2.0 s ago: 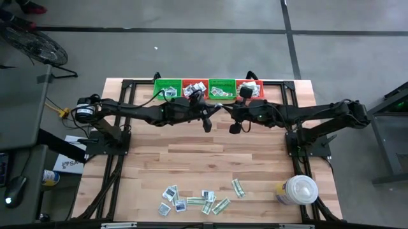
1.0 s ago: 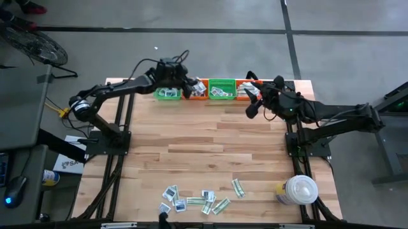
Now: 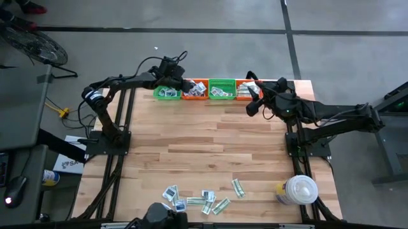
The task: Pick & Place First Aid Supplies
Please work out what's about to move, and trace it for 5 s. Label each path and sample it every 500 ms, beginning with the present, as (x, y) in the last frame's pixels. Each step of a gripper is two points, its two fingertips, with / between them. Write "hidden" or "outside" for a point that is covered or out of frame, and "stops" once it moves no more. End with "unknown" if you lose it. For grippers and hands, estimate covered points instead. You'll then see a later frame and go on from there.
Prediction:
wrapped bandage strip: (238, 188) (238, 188) (238, 188) (238, 188) (238, 188) (238, 188) (238, 188) (237, 188) (237, 188) (236, 164) (235, 139)
robot's left gripper: (193, 86)/(193, 86) (190, 85)/(193, 86) (186, 79)/(189, 81) (192, 80)/(194, 83) (191, 99)/(193, 104) (182, 121)/(183, 127) (179, 133)/(180, 140) (178, 135)/(179, 141) (177, 136)/(177, 142) (178, 134)/(179, 140) (180, 134)/(181, 141)
robot's right gripper: (247, 87)/(254, 83) (246, 93)/(251, 87) (244, 99)/(249, 93) (242, 114)/(244, 107) (241, 137)/(240, 129) (241, 173)/(238, 166) (237, 185)/(235, 178) (237, 185)/(235, 179) (237, 181)/(237, 181) (231, 171)/(231, 171) (233, 147)/(233, 147)

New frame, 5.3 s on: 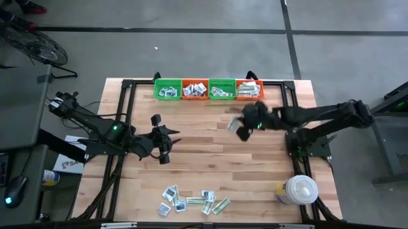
wrapped bandage strip: (234, 124) (241, 97) (246, 89) stops
robot's left gripper: (180, 132)/(181, 138) (180, 111)/(183, 117) (182, 93)/(184, 100) (172, 96)/(173, 102) (160, 99)/(161, 105) (155, 101)/(156, 107) (156, 101)/(156, 108) (157, 106)/(157, 112) (157, 107)/(157, 113) (157, 112)/(156, 119) (156, 116)/(154, 123)
robot's right gripper: (237, 122)/(237, 122) (248, 89)/(248, 89) (253, 85)/(253, 85) (253, 88)/(253, 88) (251, 90)/(253, 90) (250, 85)/(256, 85) (250, 81)/(254, 80) (237, 110)/(240, 107) (229, 144)/(230, 140) (213, 163)/(215, 160) (205, 184)/(209, 181)

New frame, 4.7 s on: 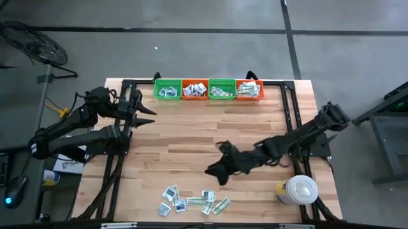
wrapped bandage strip: (221, 206) (221, 206) hidden hidden hidden hidden hidden hidden hidden hidden (251, 88)
robot's right gripper: (206, 171)/(209, 167) (207, 193)/(212, 190) (220, 208)/(225, 204) (225, 205)/(231, 201) (225, 202)/(230, 198) (228, 202)/(232, 198) (232, 200)/(232, 200) (232, 187)/(232, 187) (234, 169)/(234, 169) (242, 123)/(242, 123) (255, 87)/(255, 87)

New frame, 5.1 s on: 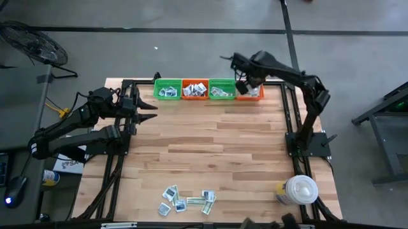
robot's left gripper: (158, 109)/(157, 115) (158, 106)/(158, 111) (158, 106)/(158, 111) (158, 106)/(158, 111) (158, 105)/(158, 111) (158, 105)/(158, 111) (157, 117)/(156, 122) (155, 127)/(152, 132) stops
robot's right gripper: (256, 85)/(256, 85) (254, 80)/(254, 80) (252, 84)/(252, 84) (257, 85)/(257, 85) (254, 87)/(258, 85) (251, 82)/(256, 80) (234, 95)/(238, 92) (220, 141)/(223, 136) (212, 180)/(214, 174) (209, 194)/(210, 187) (211, 197)/(212, 190)

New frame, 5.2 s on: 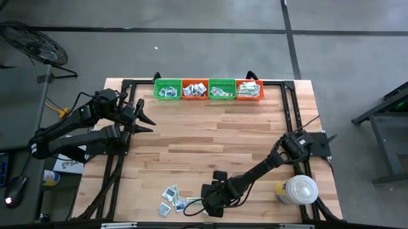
wrapped bandage strip: (208, 205) (208, 204) (208, 201) hidden hidden hidden hidden hidden hidden (201, 162) (201, 162)
robot's left gripper: (156, 125)/(153, 131) (155, 126)/(153, 131) (156, 125)/(153, 131) (156, 125)/(153, 131) (156, 125)/(153, 131) (156, 122)/(155, 128) (158, 119)/(157, 125) (165, 134)/(163, 138) stops
robot's right gripper: (211, 197)/(212, 190) (215, 191)/(216, 185) (213, 190)/(214, 189) (210, 182)/(210, 182) (200, 161)/(200, 161) (207, 163)/(207, 163) (211, 164)/(211, 164) (208, 158)/(208, 158) stops

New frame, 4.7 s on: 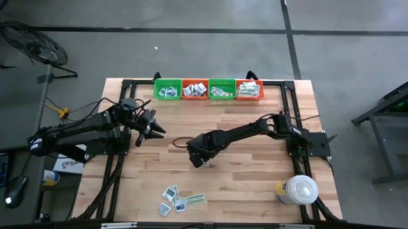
robot's left gripper: (165, 133)/(164, 137) (165, 133)/(164, 137) (165, 133)/(163, 137) (165, 133)/(163, 138) (165, 134)/(163, 138) (165, 134)/(163, 138) (165, 134)/(163, 138) (165, 134)/(163, 138) (165, 134)/(163, 138) (169, 117)/(169, 122) (173, 108)/(173, 113)
robot's right gripper: (205, 157)/(208, 155) (207, 157)/(207, 156) (203, 159)/(206, 157) (201, 155)/(206, 152) (205, 154)/(211, 152) (206, 156)/(211, 154) (208, 155)/(208, 155) (206, 150)/(206, 150) (204, 143)/(204, 143) (201, 122)/(201, 122) (186, 103)/(186, 103)

